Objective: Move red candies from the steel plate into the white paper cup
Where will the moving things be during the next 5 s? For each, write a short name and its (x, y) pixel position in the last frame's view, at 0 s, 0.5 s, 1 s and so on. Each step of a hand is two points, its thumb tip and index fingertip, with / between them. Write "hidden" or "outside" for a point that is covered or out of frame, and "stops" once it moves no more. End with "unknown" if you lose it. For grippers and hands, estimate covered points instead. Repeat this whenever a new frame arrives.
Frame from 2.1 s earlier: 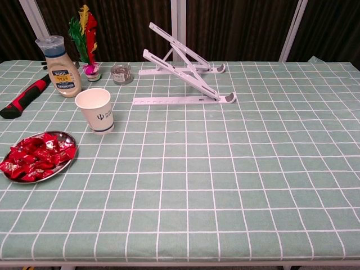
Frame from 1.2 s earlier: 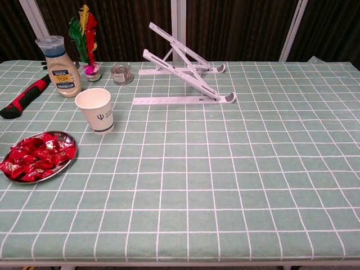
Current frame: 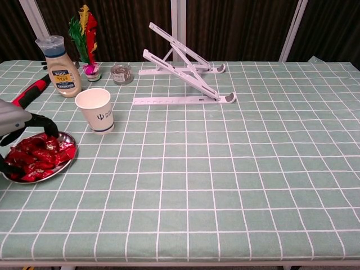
red wrapped candy: (40, 153) (40, 150) (42, 138) (59, 110) (85, 81) (93, 91) hidden hidden hidden hidden hidden
red wrapped candy: (46, 156) (48, 156) (51, 159) (53, 160) (53, 160) (53, 160) (53, 160) (53, 160) (52, 158) (48, 158) (49, 157)
red wrapped candy: (43, 166) (43, 166) (42, 166) (42, 164) (42, 164) (42, 164) (42, 164) (42, 164) (41, 163) (39, 161) (38, 159)
black and silver robot hand: (24, 172)/(57, 137) (33, 164)/(56, 141) (45, 146)/(52, 132) (63, 115)/(63, 106) (88, 86)/(88, 77) (95, 93)/(98, 87) (81, 97)/(94, 88) (45, 139)/(66, 111) (60, 165)/(83, 141) (49, 168)/(69, 147) (48, 168)/(66, 146)

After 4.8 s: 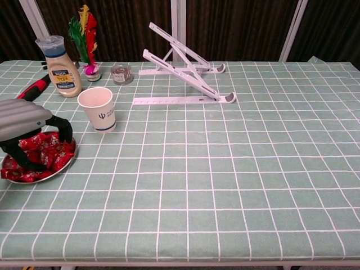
red wrapped candy: (48, 157) (49, 156) (49, 152) (47, 135) (72, 97) (95, 89) (98, 106) stops
red wrapped candy: (38, 159) (38, 159) (39, 159) (40, 160) (41, 160) (41, 160) (41, 160) (41, 160) (42, 160) (47, 161) (52, 161)
black and silver robot hand: (46, 168)/(69, 143) (51, 166)/(62, 150) (54, 157)/(57, 149) (55, 138)/(55, 133) (81, 100)/(81, 95) (100, 90)/(103, 83) (90, 93)/(104, 73) (12, 146)/(39, 115) (13, 172)/(42, 143) (25, 167)/(43, 149) (33, 162)/(42, 152)

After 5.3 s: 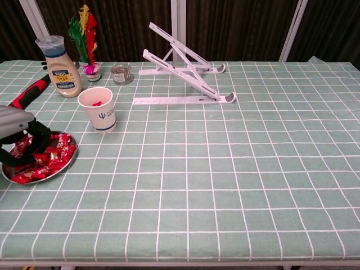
red wrapped candy: (21, 148) (22, 110) (79, 76) (94, 91) (96, 107) (96, 107) (96, 107) (96, 107) (96, 107) (96, 107) hidden
red wrapped candy: (26, 143) (26, 145) (26, 145) (26, 145) (26, 145) (26, 145) (26, 146) (26, 147) (25, 145) (45, 91) (82, 92)
black and silver robot hand: (34, 159)/(40, 151) (42, 123)/(43, 120) (95, 92)/(97, 89) (107, 91)/(110, 85) (80, 92)/(85, 80) (33, 115)/(39, 98) (25, 152)/(33, 136) (31, 154)/(34, 140) (29, 151)/(31, 140) (47, 98)/(49, 86) (77, 92)/(83, 80)

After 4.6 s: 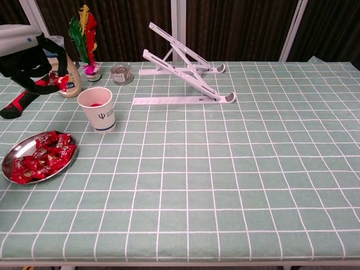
red wrapped candy: (58, 81) (88, 95) (100, 101) stops
red wrapped candy: (55, 162) (55, 162) (55, 162) (55, 162) (55, 162) (56, 161) (54, 142) (68, 96) (95, 91) (101, 98) (102, 100)
red wrapped candy: (42, 172) (42, 172) (42, 172) (42, 172) (41, 172) (40, 168) (40, 163) stops
black and silver robot hand: (59, 88)/(62, 76) (81, 93)/(88, 82) (62, 104)/(73, 87) (38, 143)/(53, 123) (41, 165)/(57, 147) (50, 167)/(63, 152) (52, 149)/(59, 137) (68, 103)/(73, 93) (93, 93)/(100, 85) (64, 100)/(74, 86) (44, 138)/(54, 121)

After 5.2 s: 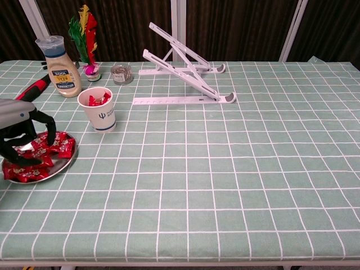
red wrapped candy: (41, 162) (40, 160) (40, 160) (62, 86) (88, 90) (89, 98) (90, 101) stops
red wrapped candy: (37, 153) (35, 152) (35, 152) (35, 153) (35, 153) (35, 153) (35, 153) (35, 153) (34, 152) (43, 114) (83, 91)
black and silver robot hand: (42, 161)/(50, 145) (42, 167)/(46, 154) (43, 167)/(44, 154) (66, 92)/(66, 80) (89, 93)/(92, 84) (58, 96)/(69, 70) (34, 133)/(46, 109) (38, 158)/(43, 139) (41, 160)/(42, 146) (49, 118)/(48, 109) (89, 94)/(89, 87)

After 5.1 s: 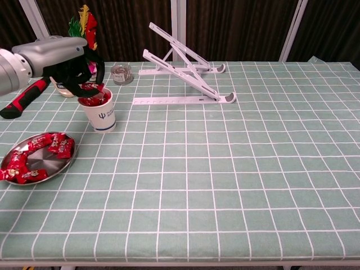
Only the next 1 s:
red wrapped candy: (92, 87) (96, 94) (97, 94)
black and silver robot hand: (98, 91)/(99, 84) (88, 95)/(98, 76) outside

